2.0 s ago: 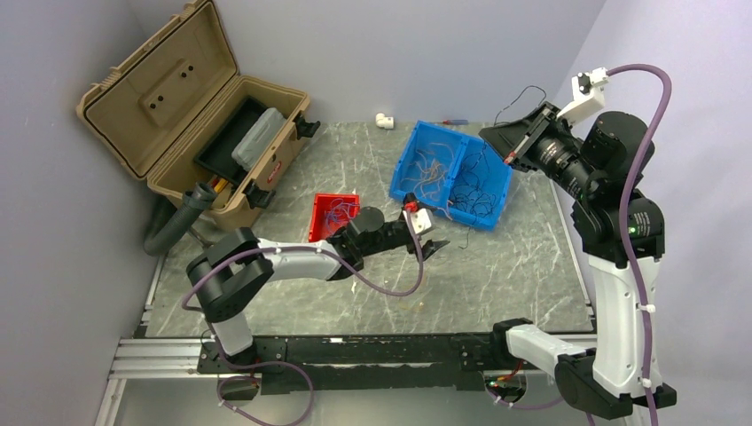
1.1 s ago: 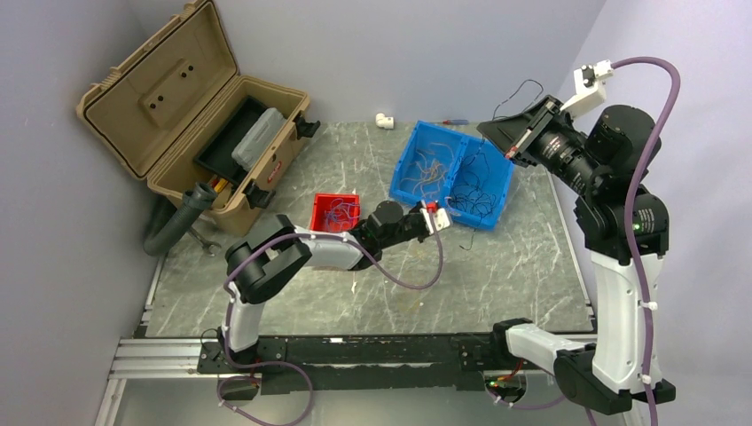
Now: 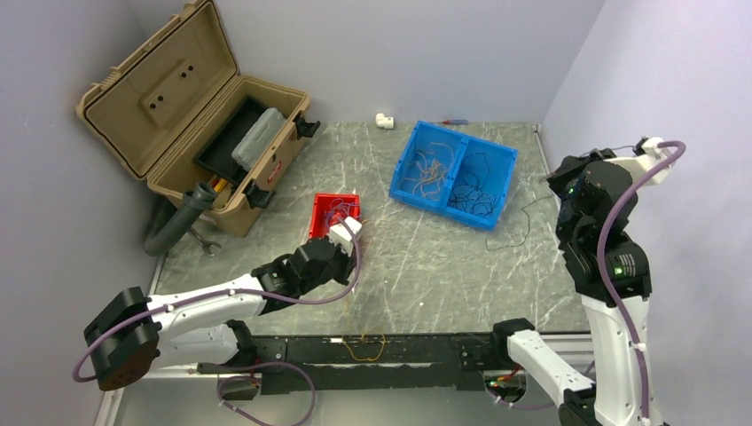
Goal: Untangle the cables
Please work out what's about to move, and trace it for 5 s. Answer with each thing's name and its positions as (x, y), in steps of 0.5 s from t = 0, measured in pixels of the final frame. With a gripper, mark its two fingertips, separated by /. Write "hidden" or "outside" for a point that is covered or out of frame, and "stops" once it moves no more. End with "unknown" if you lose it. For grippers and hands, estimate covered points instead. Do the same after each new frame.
thin black cable: (549, 197) (513, 181) (506, 144) (496, 161) (482, 183) (474, 192) stops
thin orange cable: (357, 337) (357, 337) (357, 337) (357, 337) (357, 337) (357, 337) (358, 335) (359, 333) (361, 329) (363, 323) (365, 322)
robot's left gripper: (360, 258)/(360, 258) (362, 261)/(362, 261) (360, 261)/(360, 261) (361, 259)/(361, 259) (362, 259)/(362, 259) (361, 261)/(361, 261) (361, 261)/(361, 261) (362, 263)/(362, 263) (374, 245)/(374, 245) (368, 239)/(368, 239) (365, 244)/(365, 244)
robot's right gripper: (567, 157)/(568, 158) (515, 141)/(516, 141) (511, 111)/(511, 111) (506, 127)/(507, 127) (477, 168)/(477, 168) (456, 190)/(456, 190) (460, 182)/(470, 186) (461, 162)/(492, 174) (418, 232)/(446, 232) (376, 303)/(395, 286) (356, 328)/(372, 310)

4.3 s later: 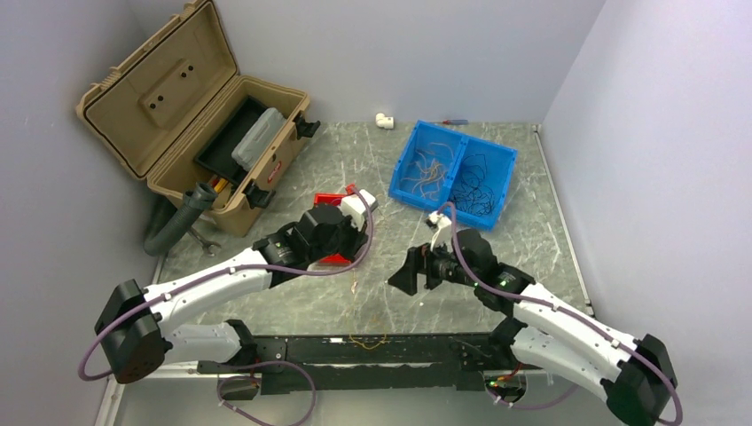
thin orange cable: (363, 324) (364, 322) (365, 320) (382, 302) (399, 292) (397, 285) (378, 274) (375, 266) (379, 260) (385, 255) (390, 253)
thin purple cable: (361, 245) (358, 247) (357, 247) hidden hidden hidden hidden (346, 215) stops
robot's left gripper: (369, 238)/(369, 238) (365, 245)/(365, 245) (365, 245)/(365, 245) (370, 246)/(370, 246) (371, 263)/(390, 279) (358, 252)/(380, 269) (329, 247)/(353, 261) (319, 245)/(344, 259) (308, 241)/(335, 254) stops
robot's right gripper: (388, 281)/(410, 269) (360, 330)/(378, 308) (366, 309)/(366, 309) (389, 279)/(389, 279) (433, 249)/(433, 249) (429, 252)/(429, 252) (379, 231)/(379, 231) (368, 213)/(368, 213) (363, 204)/(364, 204) (361, 198)/(373, 197) (393, 204)/(423, 204)

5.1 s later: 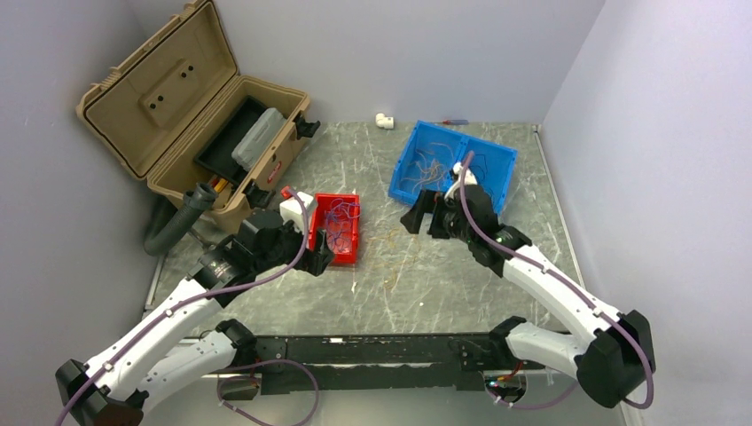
thin orange cable: (391, 252) (391, 252) (391, 252) (387, 250) (383, 248) (380, 247) (380, 246) (379, 245) (379, 245) (376, 246) (370, 247)
robot's right gripper: (402, 219)/(431, 223) (403, 257)/(427, 271) (389, 251)/(409, 267) (373, 241)/(391, 259) (357, 233)/(375, 251) (360, 241)/(369, 250) (357, 238)/(366, 247) (366, 249)/(367, 249) (377, 250)/(379, 251) (373, 256)/(390, 264) (358, 262)/(383, 259)

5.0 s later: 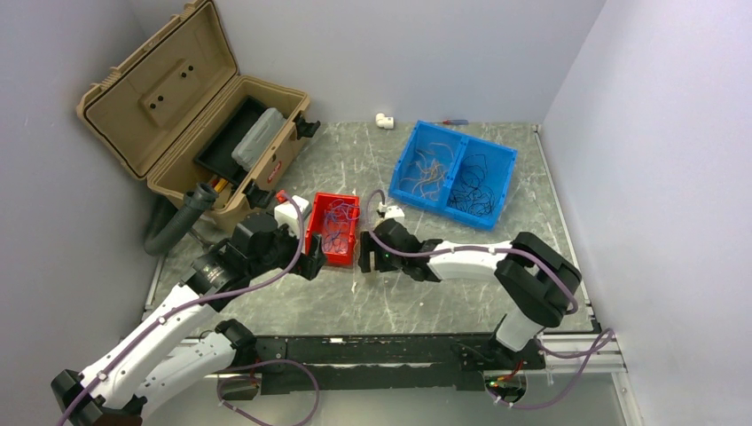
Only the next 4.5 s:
thin orange cable: (370, 247) (385, 236) (400, 225) (413, 194) (419, 171) (424, 173) stops
robot's left gripper: (297, 242)/(326, 258) (297, 240)/(326, 255) (297, 239)/(326, 255) (297, 239)/(326, 254) (297, 239)/(326, 254) (297, 240)/(327, 255) (286, 233)/(319, 246) (271, 224)/(306, 232) (264, 242)/(297, 242) (261, 249)/(294, 247)
robot's right gripper: (359, 262)/(384, 259) (370, 257)/(379, 255) (386, 244)/(387, 244) (412, 202)/(413, 202) (419, 169)/(419, 169) (421, 159)/(421, 159) (419, 146)/(443, 159) (441, 173)/(471, 180) (454, 226)/(484, 229) (461, 228)/(493, 231)

